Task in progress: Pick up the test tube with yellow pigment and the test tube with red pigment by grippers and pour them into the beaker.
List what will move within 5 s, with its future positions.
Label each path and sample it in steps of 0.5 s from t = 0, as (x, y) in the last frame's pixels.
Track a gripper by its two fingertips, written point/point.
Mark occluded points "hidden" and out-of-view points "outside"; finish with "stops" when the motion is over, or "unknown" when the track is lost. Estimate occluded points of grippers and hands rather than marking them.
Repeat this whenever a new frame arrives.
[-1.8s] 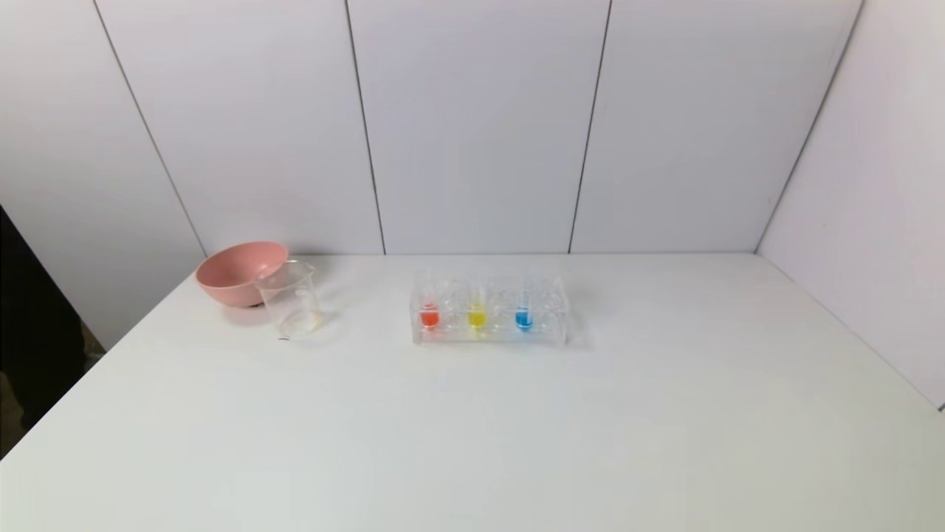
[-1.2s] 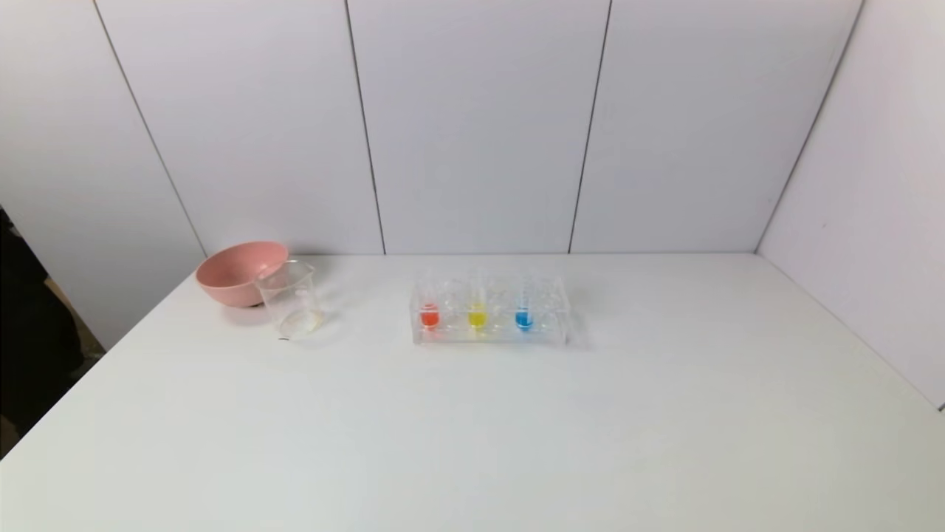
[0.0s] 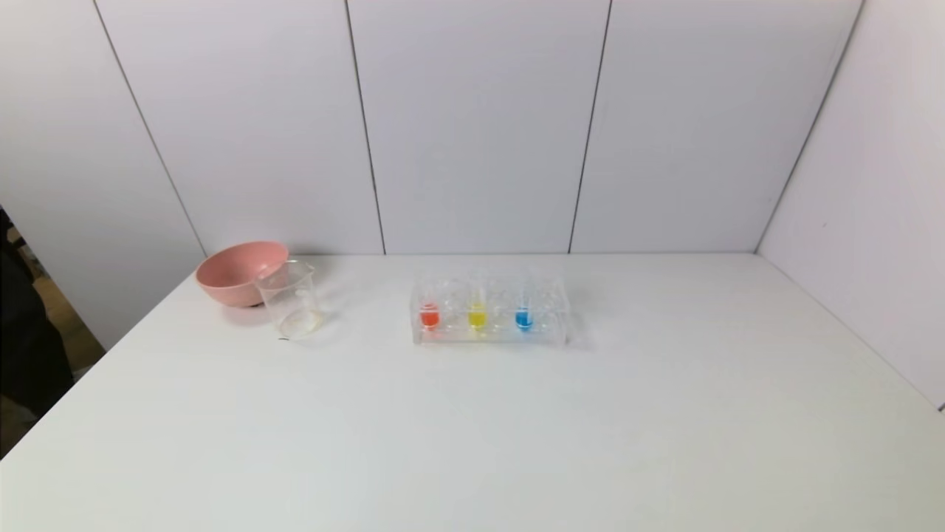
robot's left gripper: outside outside outside/(43, 281) (169, 208)/(252, 211) (289, 216)/(359, 224) (334, 224)/(385, 241) (370, 237)/(403, 266) (389, 242)/(417, 278) (406, 249)/(422, 298) (415, 250)/(430, 291) (421, 255)/(436, 290)

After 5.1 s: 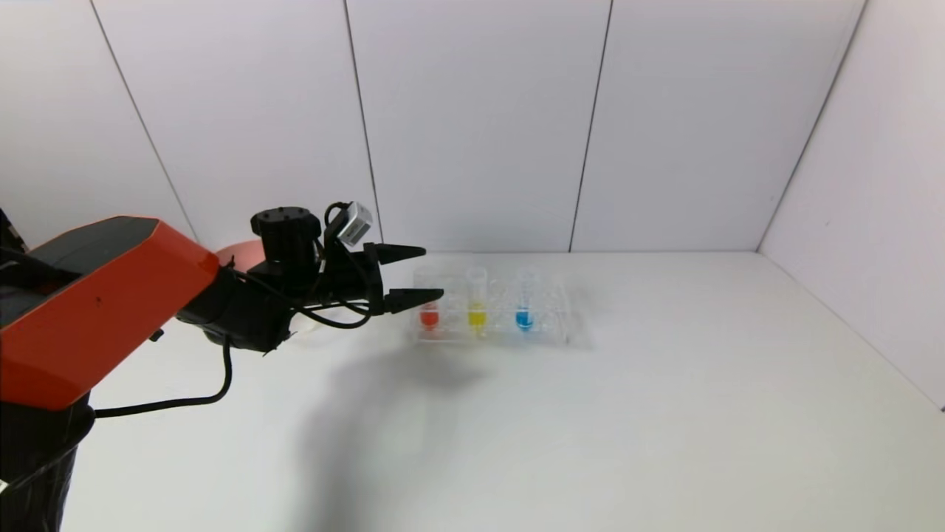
test tube with red pigment: (428, 300) (428, 300) (428, 300) (428, 300) (428, 300) (428, 299) (427, 298) (426, 293) (424, 282) (424, 271) (419, 256)
robot's left gripper: (423, 255)/(438, 289) (427, 259)/(442, 290) (430, 260)/(445, 291) (430, 260)/(445, 292) (433, 263)/(445, 294) (440, 276)/(444, 285) (440, 275)/(443, 283) (439, 270)/(442, 279) (437, 262)/(441, 270) (437, 250)/(440, 258) (436, 233)/(440, 242)

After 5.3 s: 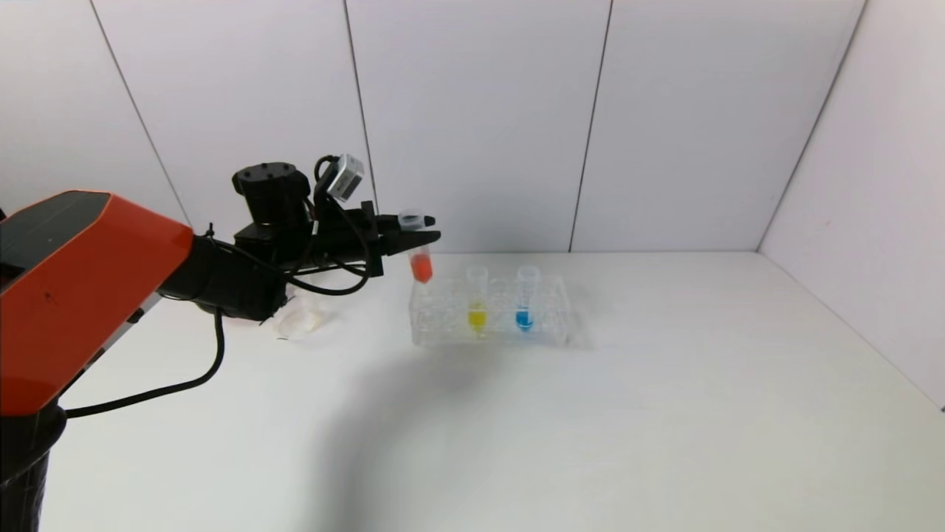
test tube with red pigment: (416, 247) (368, 212) (309, 190) (236, 190) (169, 202) (166, 213) (182, 221) (187, 224) (190, 226) stops
robot's left gripper: (429, 222)/(432, 231) (379, 187)/(384, 192) (316, 161)/(327, 164) (235, 164)/(247, 166) (170, 180)/(182, 181) (171, 189)/(183, 190) (187, 200)/(199, 203) (198, 202)/(210, 205) (197, 202)/(209, 205) (203, 211)/(214, 215) (202, 208)/(213, 213)

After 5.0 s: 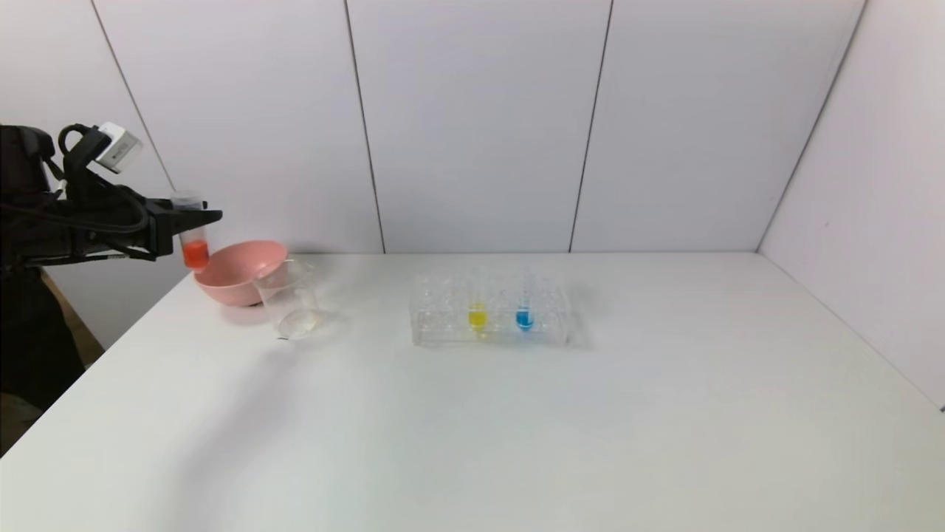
test tube with red pigment: (192, 232) (188, 234) (187, 234) (189, 236) (194, 246) (200, 257) (204, 257) (216, 255) (220, 254) (223, 254) (215, 255)
robot's left gripper: (202, 208)/(213, 213) (203, 214)/(212, 221) (204, 214)/(211, 223) (209, 219)/(214, 232) (218, 236)/(219, 250) (222, 247)/(224, 260) (230, 246)/(232, 259) (238, 246)/(240, 259) stops

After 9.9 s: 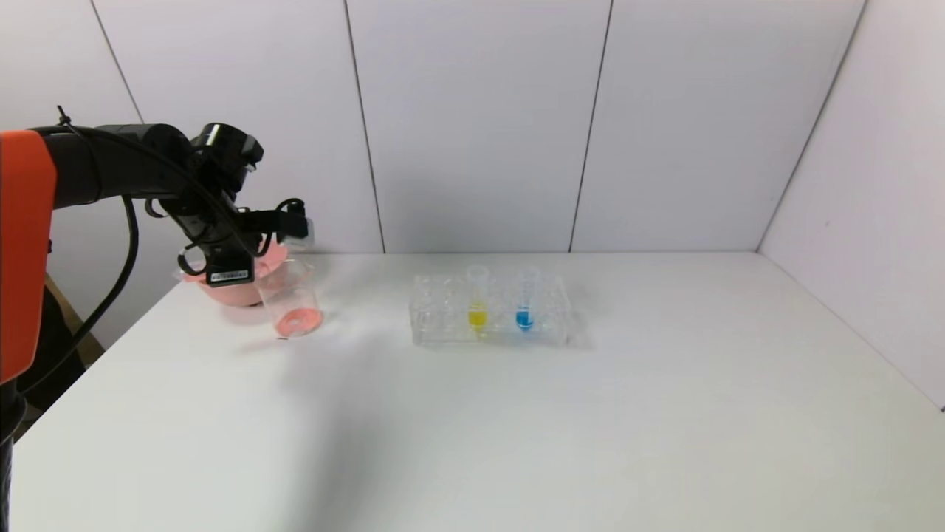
test tube with red pigment: (223, 270) (225, 269) (227, 267) (227, 267) (226, 267) (225, 266) (226, 265) (225, 264) (222, 263) (219, 260) (218, 250)

